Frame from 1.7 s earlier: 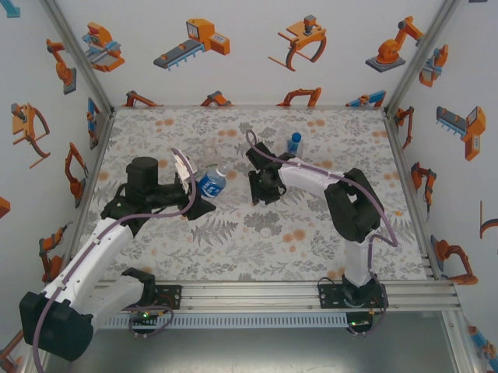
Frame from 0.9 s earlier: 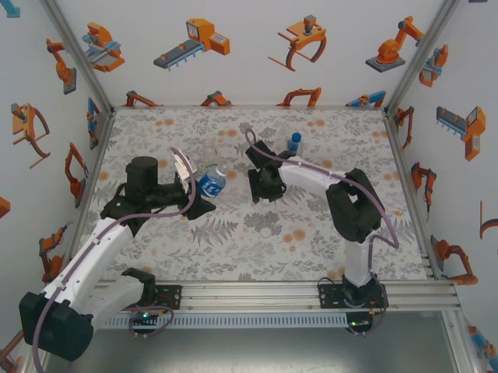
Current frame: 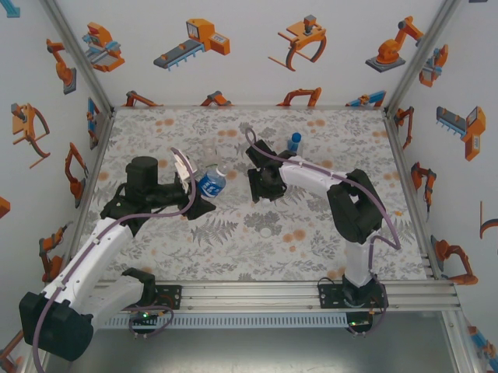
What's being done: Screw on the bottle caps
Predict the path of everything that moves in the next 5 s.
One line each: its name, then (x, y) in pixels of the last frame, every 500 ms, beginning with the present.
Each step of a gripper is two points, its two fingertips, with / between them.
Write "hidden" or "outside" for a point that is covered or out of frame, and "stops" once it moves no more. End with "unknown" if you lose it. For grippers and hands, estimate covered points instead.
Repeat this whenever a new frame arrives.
robot's right gripper: (255, 190)/(268, 189) (256, 192)/(268, 190) (258, 193)/(270, 192) (263, 187)/(275, 186) (264, 190)/(276, 189) stops

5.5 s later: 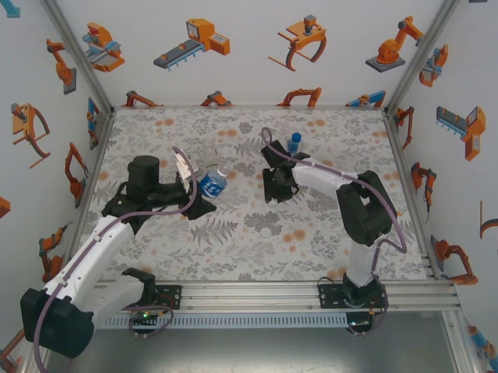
white and blue bottle cap: (274, 200) (274, 200) (274, 200) (273, 201) (273, 202) (273, 203) (274, 203) (276, 205) (279, 207) (277, 208) (276, 213)
robot's right gripper: (267, 190)/(277, 190) (268, 191)/(277, 190) (268, 191)/(277, 191) (268, 191)/(277, 191) (268, 191)/(277, 191) (267, 192)/(275, 192) (273, 193)/(279, 192) (281, 194)/(289, 191) (269, 198)/(277, 194) (270, 188)/(283, 186) (274, 204)/(287, 210)

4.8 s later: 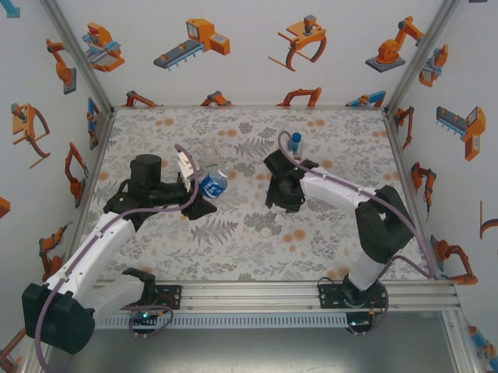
blue-labelled plastic bottle: (212, 186) (212, 186) (212, 186) (212, 186) (213, 186) (213, 186) (213, 186) (214, 186) (214, 186) (217, 190) (221, 200)
white and blue bottle cap: (276, 208) (276, 221) (271, 220) (268, 205) (272, 205) (273, 205) (274, 205) (274, 205) (274, 205) (275, 205) hidden
robot's left gripper: (213, 185)/(219, 198) (213, 185)/(219, 198) (213, 185)/(219, 198) (213, 185)/(219, 198) (214, 186)/(219, 199) (214, 185)/(219, 198) (214, 185)/(219, 197) (214, 185)/(220, 198) (214, 185)/(220, 198) (217, 187)/(222, 200) (224, 197)/(227, 213)
robot's right gripper: (275, 196)/(289, 200) (272, 205)/(283, 211) (274, 207)/(278, 209) (272, 193)/(275, 196) (278, 193)/(282, 199) (282, 190)/(293, 194) (268, 195)/(280, 194) (269, 196)/(280, 195) (269, 195)/(278, 194) (267, 184)/(276, 183) (256, 175)/(262, 170)

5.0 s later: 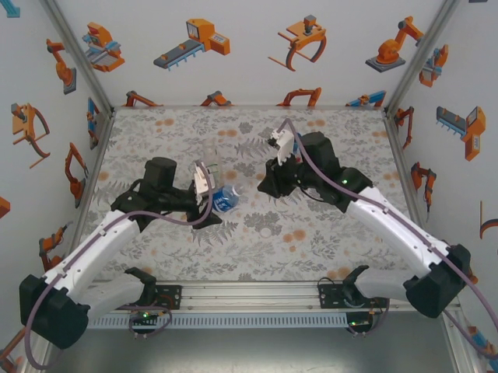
blue-labelled plastic bottle: (221, 200) (225, 210) (223, 214) (223, 216) (222, 214) (223, 212) (226, 210) stops
white and blue bottle cap: hidden (255, 202) (248, 207) (246, 209) (243, 208) (243, 206) (247, 203) (250, 202) (251, 204) stops
robot's left gripper: (224, 196)/(227, 212) (227, 204)/(227, 223) (229, 208)/(228, 227) (229, 210)/(228, 228) (228, 210)/(228, 228) (224, 206)/(226, 224) (225, 202)/(227, 219) (231, 202)/(232, 220) (232, 204)/(232, 222) stops
robot's right gripper: (256, 175)/(262, 170) (248, 201)/(249, 190) (242, 206)/(241, 195) (240, 210)/(239, 198) (238, 201)/(240, 192) (249, 189)/(254, 195) (250, 184)/(255, 190) (252, 163)/(267, 167) (255, 189)/(262, 172) (252, 209)/(251, 188) (246, 207)/(245, 193)

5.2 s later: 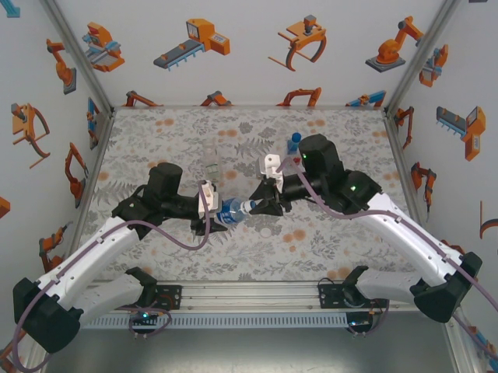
robot's right gripper: (246, 206)/(245, 194) (244, 191)/(248, 185) (251, 183)/(257, 188) (245, 170)/(257, 170) (252, 204)/(252, 184) (251, 211)/(249, 194) (248, 210)/(246, 197) (246, 191)/(251, 185) (254, 185)/(260, 191) (254, 179)/(263, 172) (255, 205)/(255, 186)

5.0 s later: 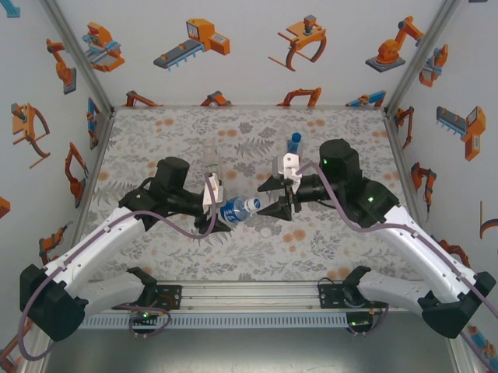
robot's right gripper: (255, 205)/(255, 186) (252, 208)/(251, 193) (248, 196)/(250, 187) (256, 182)/(262, 187) (256, 173)/(269, 170) (257, 209)/(259, 189) (254, 208)/(255, 192) (251, 203)/(253, 192) (253, 189)/(258, 194) (255, 181)/(266, 181) (253, 206)/(255, 187)

